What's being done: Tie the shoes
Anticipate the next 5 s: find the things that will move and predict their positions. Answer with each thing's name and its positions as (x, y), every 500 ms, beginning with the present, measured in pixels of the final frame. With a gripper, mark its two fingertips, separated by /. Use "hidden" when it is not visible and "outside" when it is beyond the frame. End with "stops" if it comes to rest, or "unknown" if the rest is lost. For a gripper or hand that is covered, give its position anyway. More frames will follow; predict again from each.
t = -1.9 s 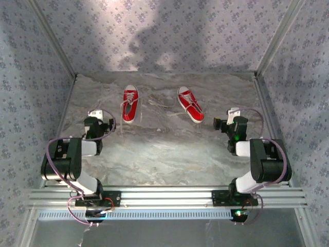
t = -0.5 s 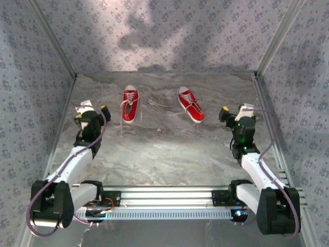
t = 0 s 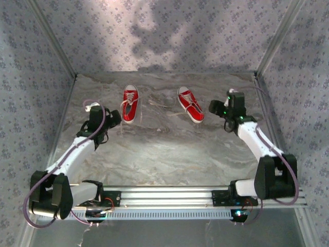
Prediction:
red sneaker with white laces: (191, 104) (191, 104) (191, 104) (191, 105) (180, 111) (157, 132) (163, 145) (182, 131) (164, 147) (150, 148) (150, 147)
robot's left gripper: (98, 122)/(114, 114) (114, 119)/(130, 116) (117, 120)/(133, 118) (117, 120)/(132, 118) (110, 119)/(122, 116) (90, 120)/(98, 115) (96, 119)/(100, 117) (120, 114)/(120, 114) (113, 117)/(113, 117) (119, 130)/(119, 130) (122, 142)/(122, 142)
robot's right gripper: (213, 104)/(225, 109) (199, 104)/(206, 104) (197, 108)/(204, 107) (198, 109)/(200, 109) (195, 111)/(195, 111) (168, 135)/(168, 135) (178, 139)/(178, 139) (211, 115)/(211, 115) (174, 135)/(174, 135) (156, 138)/(154, 132) (168, 129)/(170, 126)

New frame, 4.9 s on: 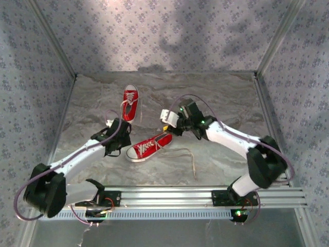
robot's left gripper: (123, 139)/(123, 139) (123, 147)/(123, 147) (133, 154)/(133, 154) (130, 143)/(133, 143) (134, 135)/(139, 135) (134, 135)/(139, 134) (128, 130)/(136, 129) (144, 128)/(152, 132) (160, 131)/(167, 137) (164, 127)/(164, 127) (156, 127)/(156, 127)
robot's right gripper: (164, 128)/(166, 122) (172, 141)/(172, 141) (167, 137)/(167, 137) (185, 130)/(188, 129) (194, 158)/(201, 158) (194, 159)/(194, 159) (193, 142)/(193, 142) (183, 128)/(183, 128) (178, 125)/(178, 125) (186, 124)/(186, 124) (179, 147)/(189, 144)

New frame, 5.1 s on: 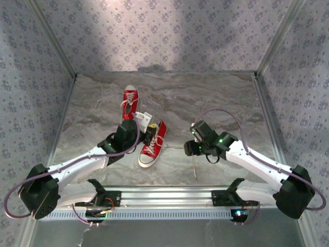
robot's left gripper: (156, 127)/(156, 127) (157, 128)/(157, 128) (158, 130)/(158, 130) (161, 129)/(161, 129) (171, 122)/(171, 122) (175, 126)/(175, 126) (174, 128)/(180, 130) (171, 130)/(178, 133) (173, 136)/(179, 142) (177, 135)/(182, 142) (176, 137)/(176, 137)
robot's right gripper: (187, 149)/(197, 147) (188, 156)/(198, 155) (195, 156)/(196, 156) (196, 133)/(196, 133) (195, 131)/(195, 131) (195, 134)/(195, 134) (196, 131)/(197, 131) (197, 131)/(197, 131) (196, 130)/(196, 130) (196, 130)/(196, 130) (199, 131)/(199, 131)

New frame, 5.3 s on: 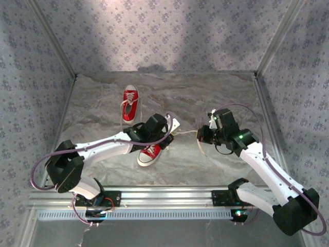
robot's left gripper: (172, 135)/(172, 135) (171, 135)/(171, 135) (173, 133)/(173, 133) (173, 134)/(173, 134) (171, 135)/(171, 135) (171, 136)/(171, 136) (170, 136)/(170, 136) (162, 133)/(166, 138) (159, 135)/(164, 143) (166, 132)/(170, 141) (169, 136)/(170, 139)
robot's right gripper: (198, 134)/(198, 134) (199, 138)/(200, 138) (198, 139)/(206, 140) (192, 134)/(204, 134) (179, 139)/(186, 127) (173, 143)/(176, 130) (172, 137)/(172, 135) (174, 132)/(174, 132) stops

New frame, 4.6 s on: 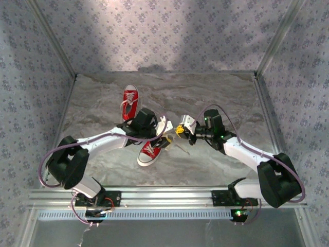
robot's left gripper: (167, 133)/(170, 141) (169, 138)/(169, 138) (166, 133)/(166, 133) (164, 129)/(164, 129) (164, 131)/(164, 131) (164, 130)/(164, 130) (161, 129)/(161, 129) (160, 128)/(161, 128) (160, 128)/(160, 128) (159, 129)/(159, 129) (158, 125)/(161, 129)
robot's right gripper: (176, 131)/(176, 130) (176, 130)/(176, 130) (175, 132)/(175, 132) (171, 143)/(174, 137) (190, 123)/(197, 121) (172, 119)/(175, 117) (165, 130)/(167, 127) (163, 134)/(165, 129) (161, 135)/(162, 130) (163, 132)/(163, 132) (165, 130)/(165, 129)

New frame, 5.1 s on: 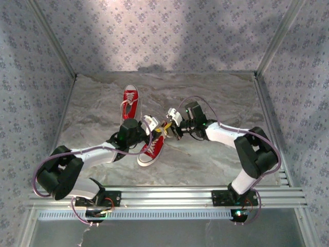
red sneaker with white laces: (153, 144) (153, 144) (153, 144) (153, 144) (153, 144) (153, 144) (155, 143) (156, 142) (158, 142) (161, 142) (164, 142)
robot's left gripper: (158, 125)/(162, 129) (159, 124)/(163, 128) (161, 126)/(161, 126) (154, 125)/(154, 125) (148, 124)/(148, 124) (142, 127)/(142, 127) (142, 131)/(142, 131) (142, 133)/(142, 133) (154, 136)/(154, 136) (169, 143)/(169, 143) (186, 148)/(186, 148)
robot's right gripper: (164, 130)/(164, 129) (164, 130)/(164, 130) (165, 130)/(165, 130) (172, 126)/(172, 126) (187, 124)/(187, 124) (201, 124)/(201, 124) (212, 125)/(213, 125) (214, 129)/(214, 129) (203, 116)/(203, 116) (180, 96)/(180, 96) (148, 92)/(149, 92)

